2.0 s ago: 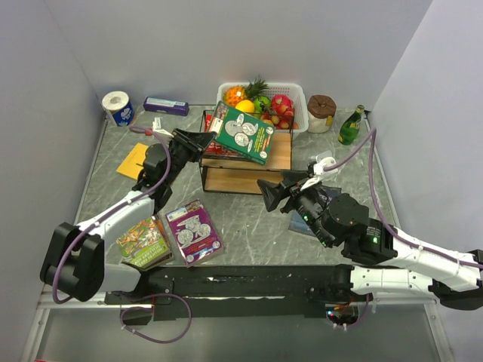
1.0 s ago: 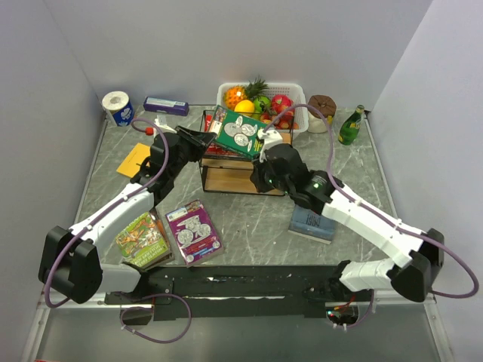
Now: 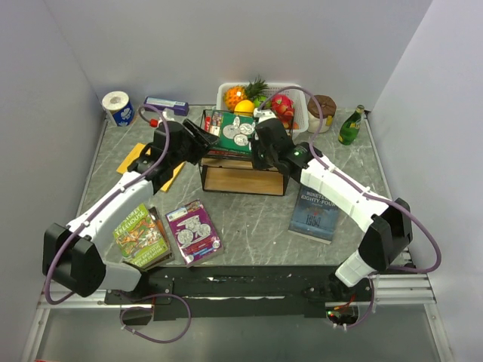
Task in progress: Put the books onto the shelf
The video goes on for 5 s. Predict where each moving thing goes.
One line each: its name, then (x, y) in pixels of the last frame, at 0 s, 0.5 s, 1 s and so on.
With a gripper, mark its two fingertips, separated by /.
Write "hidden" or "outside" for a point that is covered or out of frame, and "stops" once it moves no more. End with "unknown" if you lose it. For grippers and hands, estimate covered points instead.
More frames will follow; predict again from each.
dark green book: (240, 134) (239, 134) (238, 134) (237, 132) (236, 131) (236, 131) (236, 131) (235, 131) stops
robot's left gripper: (208, 148)/(217, 138) (202, 148)/(217, 136) (174, 146)/(189, 133) (181, 151)/(193, 139) (177, 147)/(189, 135) (185, 147)/(196, 136) (187, 148)/(198, 137) (189, 152)/(200, 141) (190, 151)/(201, 140) (183, 154)/(194, 142) (159, 158)/(169, 145)
robot's right gripper: (253, 160)/(253, 160) (251, 157)/(251, 157) (247, 155)/(247, 155) (236, 151)/(236, 151) (248, 146)/(248, 146) (272, 142)/(272, 142) (276, 142)/(276, 142) (271, 145)/(271, 145) (267, 145)/(267, 145) (271, 143)/(272, 143) (247, 153)/(247, 153)

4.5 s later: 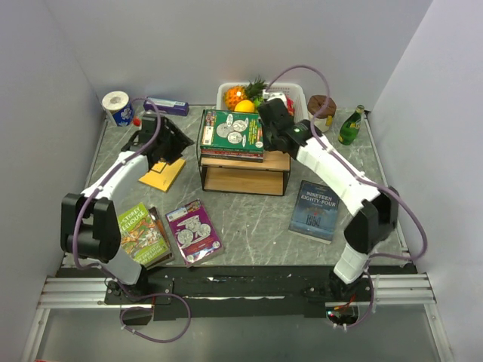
purple book: (194, 232) (194, 232) (194, 232) (194, 232) (194, 232) (194, 232) (194, 232) (194, 232) (183, 234) stops
robot's left gripper: (181, 154)/(192, 142) (159, 160)/(169, 147) (159, 171)/(169, 158) (159, 172)/(170, 160) (159, 172)/(170, 160) (156, 176)/(168, 164) (175, 223)/(184, 215) (178, 237)/(183, 229) (179, 234)/(184, 227) (169, 234)/(176, 225) (154, 227)/(160, 221)
robot's right gripper: (271, 143)/(274, 142) (242, 155)/(242, 155) (246, 167)/(246, 167) (254, 160)/(254, 160) (254, 156)/(254, 156) (238, 182)/(244, 179) (217, 247)/(234, 239) (205, 241)/(223, 236) (201, 242)/(204, 241) (211, 249)/(211, 249) (228, 254)/(228, 254)

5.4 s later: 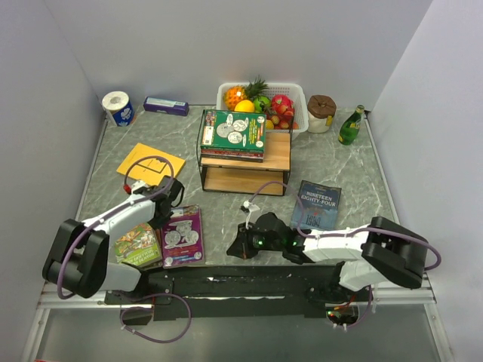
purple book: (181, 236) (202, 241) (199, 244) (201, 246) (207, 247) (213, 244) (230, 255) (234, 256) (234, 255) (237, 251) (240, 185)
robot's left gripper: (159, 225)/(159, 225) (191, 219)/(191, 219) (190, 225)/(190, 225) (189, 228)/(189, 228) (177, 230)/(186, 223) (160, 196)/(176, 182) (181, 184)/(193, 189) (206, 195)/(213, 210) (209, 211)/(210, 229) (215, 219)/(215, 223) (208, 165)/(210, 165)
robot's right gripper: (227, 252)/(227, 252) (221, 253)/(234, 249) (205, 247)/(218, 251) (212, 252)/(214, 253) (219, 254)/(222, 254) (230, 248)/(233, 244) (254, 255)/(256, 250) (254, 255)/(256, 250) (252, 252)/(253, 247) (254, 251)/(256, 246) (279, 186)/(303, 173)

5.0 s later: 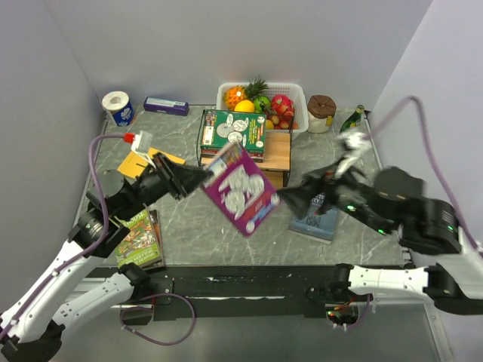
purple book: (241, 189) (235, 134) (234, 106) (238, 116) (237, 120) (237, 121) (235, 122) stops
robot's left gripper: (209, 169)/(212, 170) (206, 113)/(209, 110) (207, 106)/(208, 103) (207, 117)/(208, 114) (206, 120)/(207, 117) (206, 121)/(208, 117) (203, 119)/(210, 108) (192, 116)/(204, 103) (181, 118)/(194, 107) (184, 122)/(197, 111) (182, 125)/(195, 114)
robot's right gripper: (274, 189)/(299, 175) (285, 172)/(310, 165) (278, 166)/(304, 161) (265, 159)/(291, 157) (260, 146)/(272, 146) (258, 139)/(259, 139) (254, 138)/(256, 138) (253, 137)/(255, 137) (248, 144)/(248, 144) (253, 158)/(253, 158) (261, 150)/(261, 150)

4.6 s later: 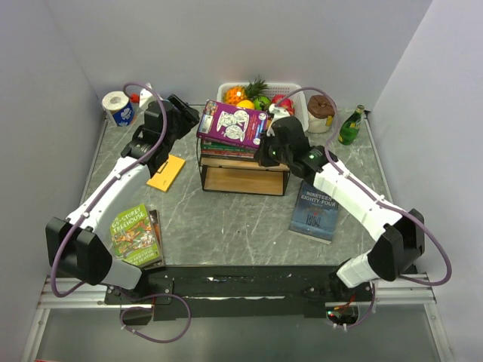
lime green Treehouse book: (135, 237) (135, 237) (135, 237) (135, 237) (135, 237) (135, 237) (153, 234) (177, 230) (184, 229) (184, 229) (178, 234)
robot's left gripper: (183, 123)/(197, 112) (181, 125)/(194, 114) (179, 126)/(192, 115) (160, 142)/(175, 126) (115, 215)/(128, 192) (115, 233)/(125, 208) (117, 238)/(121, 221) (157, 230)/(163, 217) (146, 225)/(153, 211) (155, 237)/(162, 223) (154, 235)/(161, 222)
robot's right gripper: (256, 156)/(256, 156) (260, 150)/(260, 150) (275, 140)/(275, 140) (276, 156)/(276, 156) (244, 212)/(252, 207) (202, 238)/(215, 227) (201, 237)/(214, 226) (217, 242)/(237, 232) (203, 230)/(223, 224) (192, 229)/(209, 222) (192, 238)/(195, 237)

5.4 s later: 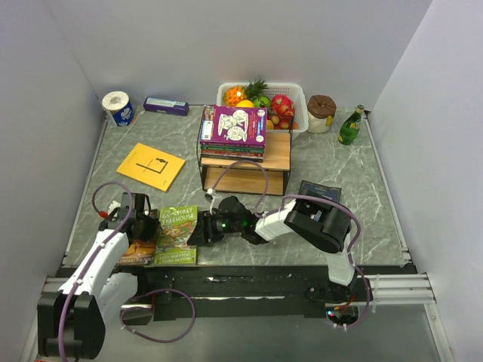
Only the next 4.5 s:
lime green Treehouse book: (176, 235) (171, 235) (175, 236) (194, 243) (211, 244) (223, 244) (227, 242) (230, 244) (232, 246) (236, 248)
robot's left gripper: (157, 232)/(159, 228) (158, 222)/(158, 222) (155, 228)/(156, 226) (175, 232)/(175, 232) (194, 234)/(195, 234) (187, 225)/(191, 219) (186, 198)/(200, 192) (192, 196)/(199, 201) (200, 203)/(206, 211) (215, 215)/(216, 218)
robot's right gripper: (187, 243)/(196, 240) (181, 244)/(189, 244) (190, 244)/(201, 244) (202, 242)/(217, 241) (217, 243)/(226, 244) (231, 243)/(237, 242) (236, 236)/(239, 230) (242, 249)/(245, 242) (239, 241)/(242, 234) (241, 241)/(244, 234)

